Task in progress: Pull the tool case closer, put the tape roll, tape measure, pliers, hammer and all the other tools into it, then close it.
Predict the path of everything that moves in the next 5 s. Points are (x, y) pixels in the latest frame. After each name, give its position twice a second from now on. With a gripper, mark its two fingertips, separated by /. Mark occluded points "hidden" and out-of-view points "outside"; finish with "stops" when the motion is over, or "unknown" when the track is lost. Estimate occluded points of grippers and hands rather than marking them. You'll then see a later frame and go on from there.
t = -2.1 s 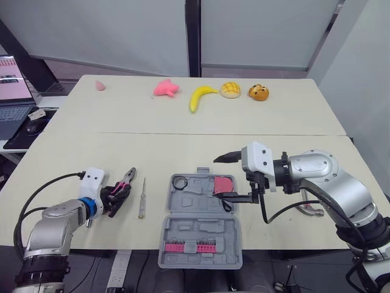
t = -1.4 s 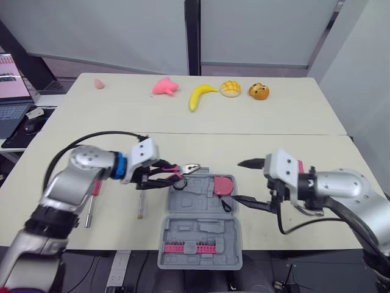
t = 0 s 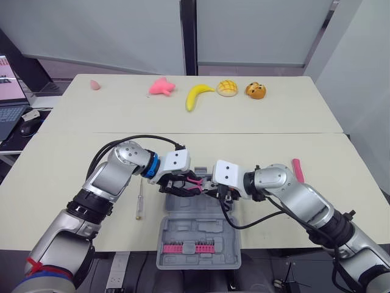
pink and black pliers: (194, 185) (194, 185) (199, 179) (203, 188) (201, 194) (196, 198) (194, 200) stops
left gripper: (202, 179)/(200, 192) (201, 179)/(200, 193) (169, 168)/(165, 197) (154, 177)/(151, 209) (146, 185)/(142, 217) (146, 186)/(143, 218) (150, 183)/(147, 215) (150, 182)/(148, 214) (148, 183)/(146, 216) (146, 185)/(144, 217) (140, 198)/(140, 220)
right gripper: (206, 183)/(204, 192) (205, 183)/(204, 191) (214, 175)/(213, 184) (217, 184)/(215, 192) (214, 190)/(212, 196) (208, 194)/(207, 200) (207, 197)/(205, 203) (199, 195)/(198, 201) (194, 195)/(194, 200) (193, 197)/(193, 201) (225, 191)/(225, 194)

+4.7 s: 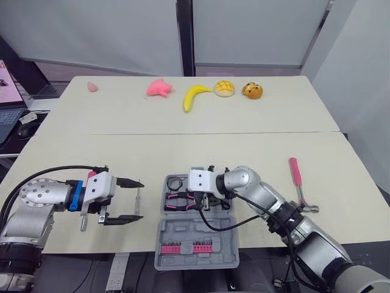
pink and black pliers: (194, 201) (194, 201) (194, 200) (194, 200) (194, 198) (194, 190) (194, 183) stops
grey tool case: (200, 220) (200, 220) (199, 219) (199, 218) (199, 216) (198, 208) (198, 199) stops
black tape roll: (177, 183) (177, 183) (178, 182) (178, 181) (178, 179) (178, 173) (178, 166) stops
pink tape measure: hidden (220, 186) (220, 185) (220, 184) (220, 182) (220, 176) (219, 169) stops
left gripper: (145, 186)/(144, 217) (138, 204)/(138, 222) (149, 206)/(149, 218) (160, 208)/(160, 215) (169, 208)/(169, 210) (169, 201)/(169, 202) (170, 193)/(169, 194) (161, 188)/(161, 190) (151, 184)/(150, 186) (140, 180)/(140, 182) (63, 201)/(78, 208)
right gripper: (193, 197)/(193, 201) (243, 189)/(243, 190) (238, 196)/(238, 198) (233, 204)/(233, 206) (229, 209)/(229, 211) (228, 201)/(228, 203) (226, 194)/(226, 196) (233, 189)/(233, 191) (241, 185)/(241, 187) (250, 181)/(250, 183) (311, 184)/(307, 192)

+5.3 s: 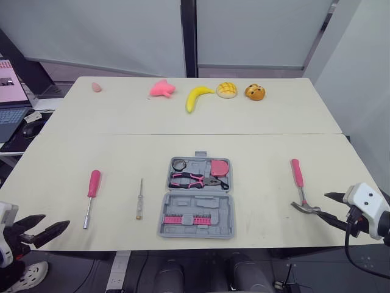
clear tester screwdriver: (140, 200) (140, 200) (140, 200) (140, 200) (142, 199) (143, 199) (143, 199) (141, 198) (137, 195) (172, 175) (185, 188)
left gripper: (46, 215)/(70, 221) (47, 212)/(71, 219) (46, 217)/(71, 223) (48, 221)/(74, 226) (77, 214)/(104, 215) (106, 205)/(134, 202) (124, 197)/(149, 195) (140, 194)/(144, 194) (135, 194)/(140, 195) (174, 173)/(174, 178) (187, 185)/(187, 190)
right gripper: (324, 195)/(313, 211) (330, 197)/(316, 219) (334, 199)/(320, 221) (314, 184)/(304, 212) (255, 172)/(254, 204) (216, 167)/(222, 202) (215, 168)/(221, 203) (214, 169)/(220, 204) (216, 168)/(220, 203) (226, 167)/(226, 201) (234, 178)/(234, 210)

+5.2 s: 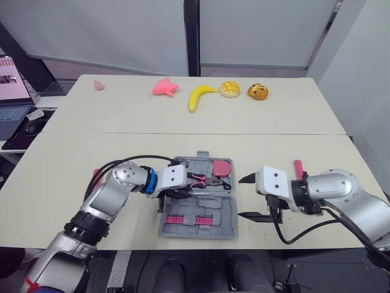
left gripper: (192, 190)/(192, 195) (193, 194)/(193, 198) (195, 195)/(195, 200) (196, 193)/(196, 200) (194, 181)/(193, 196) (188, 188)/(189, 191) (188, 188)/(188, 191) (165, 179)/(167, 182) (100, 199)/(114, 204) (48, 217)/(72, 224) (85, 205)/(102, 222)
right gripper: (238, 182)/(237, 214) (238, 183)/(237, 215) (238, 184)/(238, 216) (238, 184)/(238, 216) (238, 185)/(238, 216) (238, 184)/(237, 216) (238, 183)/(236, 215) (250, 181)/(246, 210) (305, 196)/(292, 219) (348, 208)/(329, 226) (344, 203)/(324, 222)

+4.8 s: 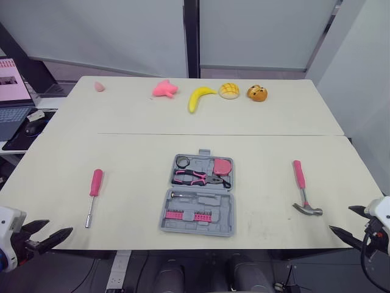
pink-handled hammer: (304, 190) (304, 190) (304, 190) (304, 190) (304, 190) (307, 189) (277, 182) (229, 195) (209, 204) (202, 203) (198, 203)
left gripper: (49, 220)/(73, 228) (140, 183)/(146, 212) (184, 176)/(178, 215) (189, 176)/(183, 215) (194, 178)/(188, 217) (190, 175)/(186, 213) (170, 176)/(169, 210) (151, 188)/(149, 220) (144, 191)/(141, 223) (145, 191)/(142, 222) (147, 191)/(144, 222)
right gripper: (348, 207)/(329, 226) (337, 196)/(317, 216) (321, 189)/(295, 203) (318, 192)/(295, 198) (310, 194)/(300, 195) (311, 194)/(306, 196) (286, 184)/(283, 188) (241, 194)/(240, 198) (220, 202)/(220, 206) (212, 201)/(211, 205) (208, 201)/(207, 205)

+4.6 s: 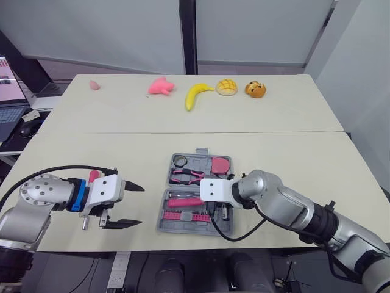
left gripper: (145, 190)/(143, 222) (148, 191)/(145, 223) (149, 190)/(146, 221) (148, 190)/(146, 221) (147, 190)/(145, 221) (146, 190)/(145, 221) (96, 182)/(110, 201) (51, 196)/(76, 203) (35, 221)/(63, 223) (38, 215)/(66, 215) (53, 209)/(80, 206)
right gripper: (210, 201)/(210, 205) (207, 201)/(207, 205) (206, 202)/(205, 208) (203, 201)/(203, 206) (200, 200)/(200, 203) (197, 197)/(197, 201) (239, 180)/(239, 182) (284, 181)/(278, 191) (300, 192)/(286, 216) (268, 169)/(260, 198) (235, 164)/(233, 197)

